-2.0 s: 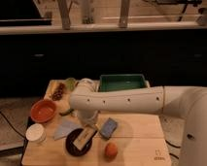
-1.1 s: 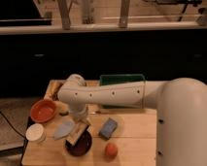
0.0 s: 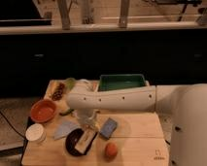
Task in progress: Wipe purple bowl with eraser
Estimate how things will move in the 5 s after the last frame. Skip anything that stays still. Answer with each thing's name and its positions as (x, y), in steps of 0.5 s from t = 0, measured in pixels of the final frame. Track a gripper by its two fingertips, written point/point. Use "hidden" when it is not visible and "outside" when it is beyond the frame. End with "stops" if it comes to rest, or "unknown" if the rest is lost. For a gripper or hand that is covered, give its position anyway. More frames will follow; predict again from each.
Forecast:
wooden-backed eraser: (86, 141) (86, 134) (86, 136) (87, 138) (86, 139) (80, 137) (74, 138) (77, 144) (88, 141) (86, 135) (78, 135)
robot's right gripper: (92, 132)/(88, 132) (91, 126)/(88, 126) (82, 128)/(79, 128) (86, 135)/(83, 135) (93, 129)/(90, 129) (88, 125)/(85, 125) (79, 130)/(76, 130) (81, 136)/(78, 136) (93, 133)/(90, 133) (92, 126)/(89, 126) (82, 127)/(79, 127)

